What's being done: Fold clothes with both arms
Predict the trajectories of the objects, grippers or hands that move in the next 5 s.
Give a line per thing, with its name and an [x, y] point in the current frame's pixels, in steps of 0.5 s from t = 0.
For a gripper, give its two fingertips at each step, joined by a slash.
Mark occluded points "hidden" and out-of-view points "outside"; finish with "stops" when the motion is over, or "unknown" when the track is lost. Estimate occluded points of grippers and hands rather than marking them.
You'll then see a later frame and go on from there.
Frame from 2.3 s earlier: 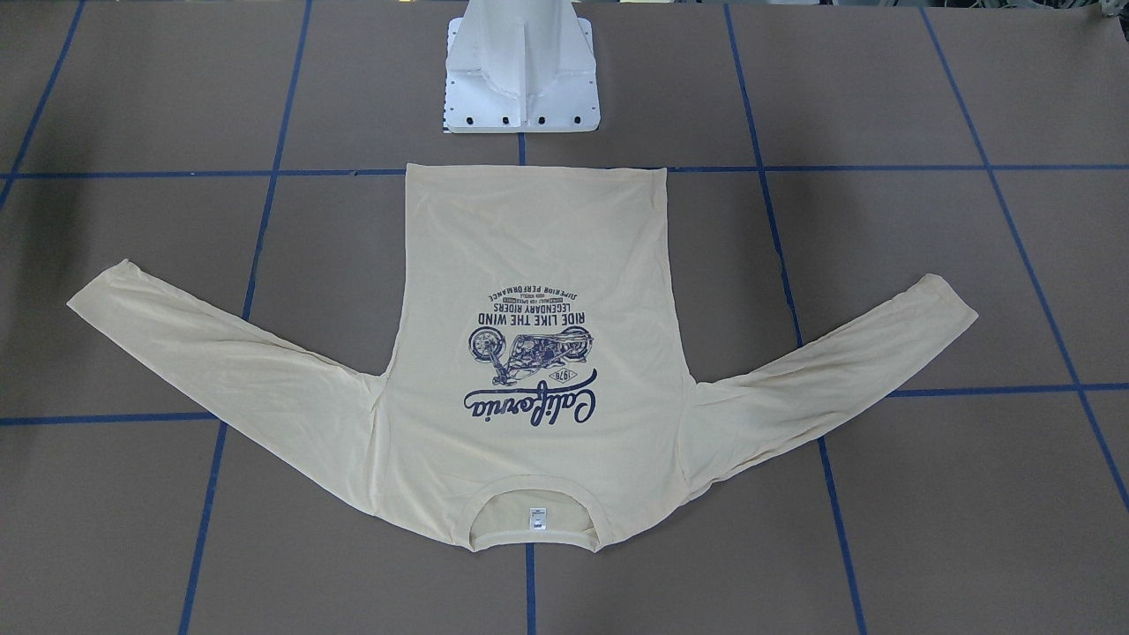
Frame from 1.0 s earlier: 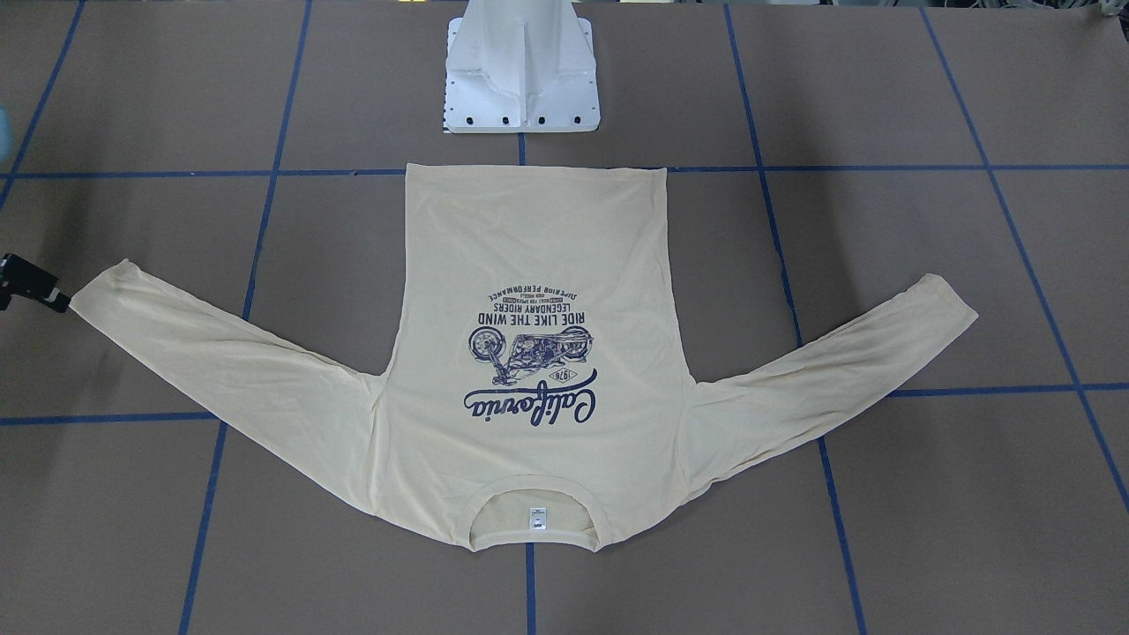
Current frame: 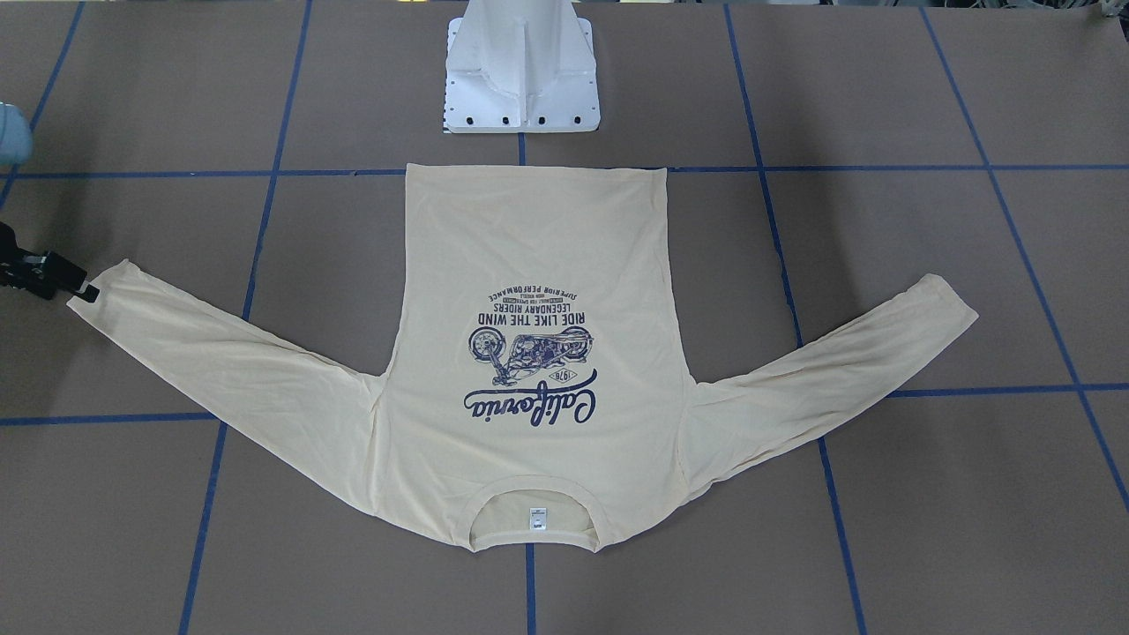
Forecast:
cream long-sleeve printed shirt: [527, 363] [527, 363] [531, 364] [534, 364] [538, 365] [556, 367] [569, 363] [579, 359] stops
robot's right gripper: [96, 299]/[54, 297] [91, 300]/[66, 298] [83, 302]/[83, 302] [93, 301]/[93, 301] [232, 343]/[231, 342] [429, 381]/[428, 381] [574, 373]/[574, 373] [675, 336]/[675, 337] [710, 337]/[709, 337] [742, 340]/[721, 343] [690, 311]/[626, 320]

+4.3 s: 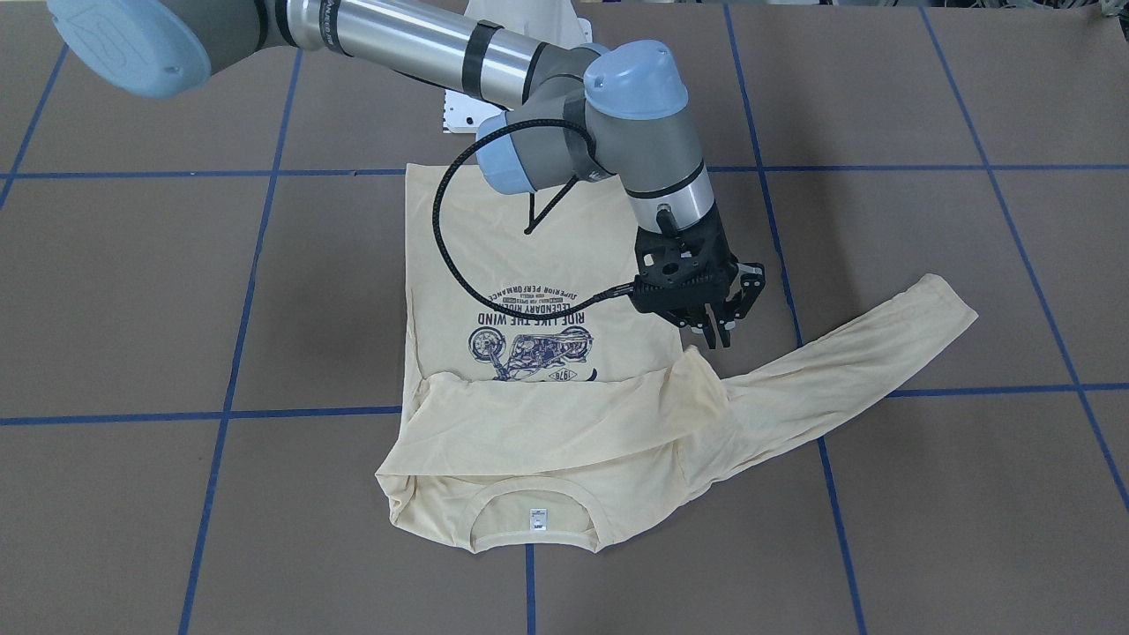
robot's left gripper: outside outside outside/[1089, 247] [1070, 279]/[1014, 263] [1041, 297]/[989, 279] [1015, 311]/[967, 293] [1003, 321]/[964, 307] [991, 323]/[955, 309] [985, 322]/[950, 308] [979, 320]/[949, 309] [957, 312]/[956, 312]
robot's right gripper: [726, 342]/[718, 343] [755, 323]/[707, 330] [573, 313]/[509, 320] [380, 334]/[324, 329] [329, 328]/[277, 321] [315, 326]/[262, 319] [316, 330]/[263, 323] [327, 336]/[273, 330] stops

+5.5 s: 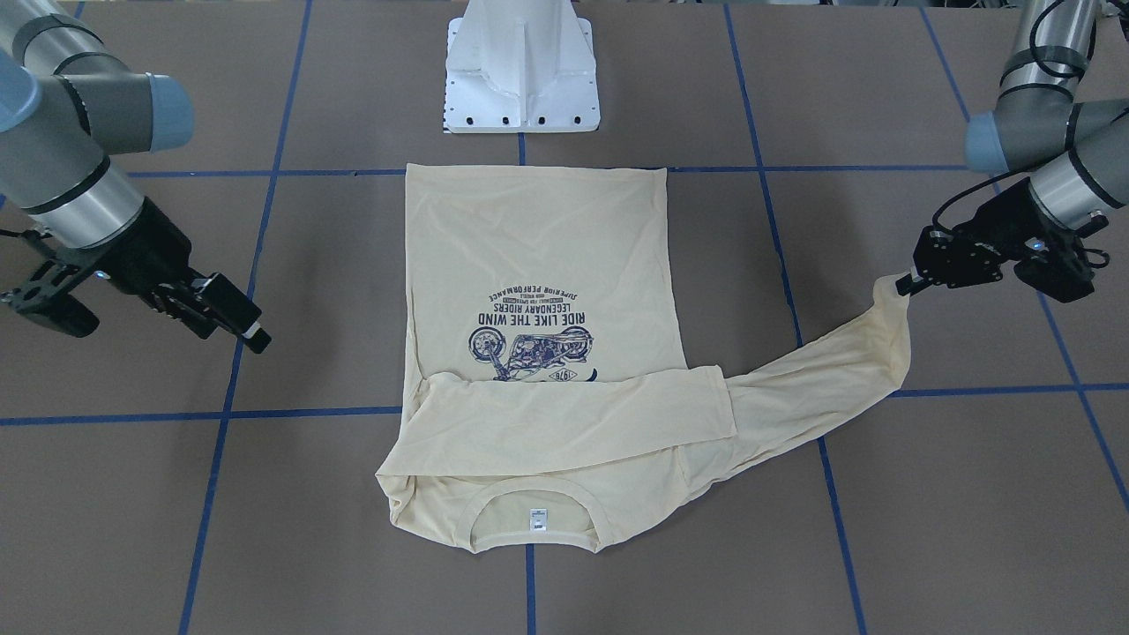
cream long-sleeve printed shirt: [575, 360] [562, 361] [553, 361] [546, 360] stops
robot's left gripper: [904, 292]/[904, 292] [770, 324]/[769, 324] [617, 341]/[617, 341] [496, 354]/[495, 353] [426, 358]/[425, 358] [419, 365]/[418, 365] [409, 370]/[401, 370] [431, 365]/[381, 361] [536, 331]/[489, 322] [655, 293]/[614, 279] [686, 289]/[645, 274]
robot's right gripper: [267, 346]/[217, 334] [184, 357]/[134, 343] [164, 358]/[115, 343] [163, 358]/[113, 343] [164, 359]/[114, 344] [166, 359]/[116, 344] [170, 360]/[120, 344] [230, 354]/[182, 337] [387, 291]/[345, 274] [448, 189]/[406, 174] [441, 179]/[405, 160]

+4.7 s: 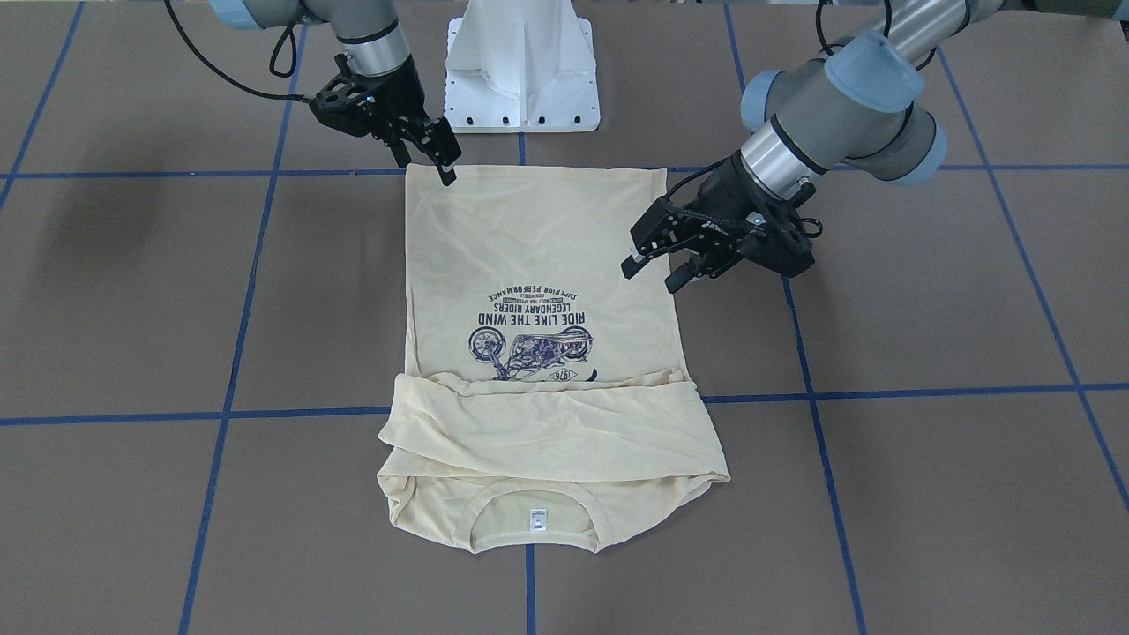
robot's left gripper: [675, 288]/[634, 274] [688, 289]/[645, 274] [688, 292]/[645, 278] [689, 294]/[646, 280] [689, 296]/[645, 283] [688, 296]/[644, 283] [688, 296]/[645, 283] [692, 298]/[648, 286] [702, 280]/[658, 275] [677, 221]/[636, 225] [665, 186]/[625, 194]
robot's right gripper: [452, 173]/[411, 157] [438, 181]/[403, 162] [434, 182]/[403, 165] [429, 182]/[405, 169] [418, 181]/[402, 172] [425, 177]/[397, 161] [418, 173]/[408, 167] [415, 165]/[414, 164] [400, 157]/[399, 157] stops

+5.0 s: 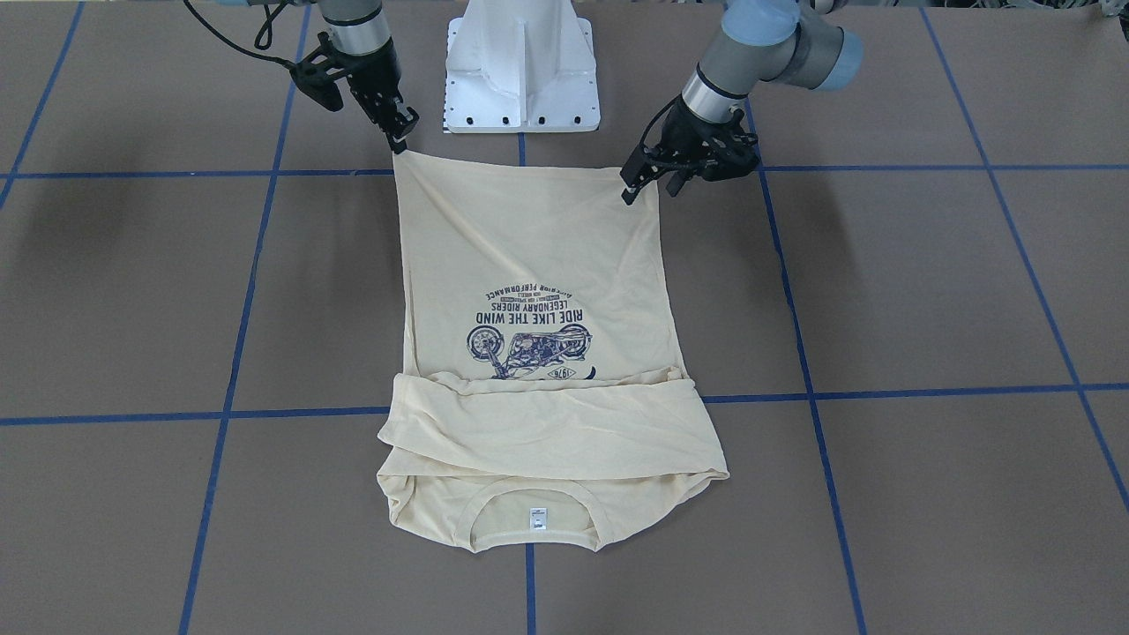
cream long-sleeve printed shirt: [540, 355] [540, 355] [540, 355] [540, 355] [540, 355] [540, 355] [540, 345] [541, 327] [541, 322] [541, 327] [540, 331]
robot's left gripper: [665, 188]/[625, 196] [661, 170]/[624, 179] [655, 171]/[631, 178] [656, 174]/[644, 178] [664, 169]/[642, 176] [661, 172]/[646, 177] [657, 171]/[657, 171] [668, 134]/[667, 134] [659, 99]/[659, 99] [660, 92]/[659, 92] [686, 153]/[686, 153]
robot's right gripper: [400, 153]/[399, 153] [400, 152]/[400, 151] [400, 151]/[400, 151] [399, 152]/[399, 152] [399, 152]/[399, 152] [399, 153]/[398, 153] [398, 155]/[398, 155] [405, 131]/[404, 130] [387, 100]/[387, 99] [375, 115]/[374, 114] [358, 187]/[358, 186]

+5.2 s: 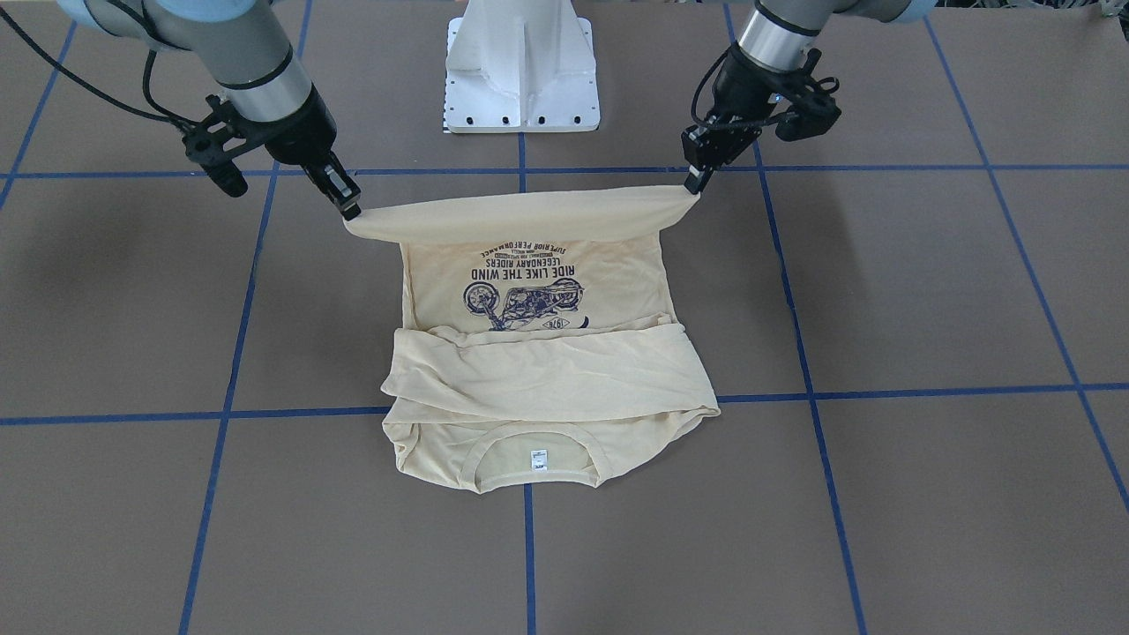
cream long-sleeve printed shirt: [540, 333] [542, 352] [543, 369] stops
robot's left gripper: [691, 198]/[690, 198] [696, 281]/[696, 281] [720, 319]/[720, 319] [713, 372]/[713, 373] [717, 407]/[716, 407] [716, 419]/[716, 419] [717, 422]/[716, 423] [724, 420]/[708, 427] [732, 427]/[715, 433] [756, 438]/[739, 444] [767, 438]/[749, 444]
robot's right gripper: [353, 225]/[353, 225] [358, 310]/[357, 309] [357, 367]/[356, 367] [367, 411]/[366, 411] [366, 426]/[365, 425] [369, 432]/[368, 431] [375, 433]/[374, 432] [388, 438]/[376, 428] [419, 437]/[381, 406] [436, 382]/[397, 349] [456, 320]/[419, 291]

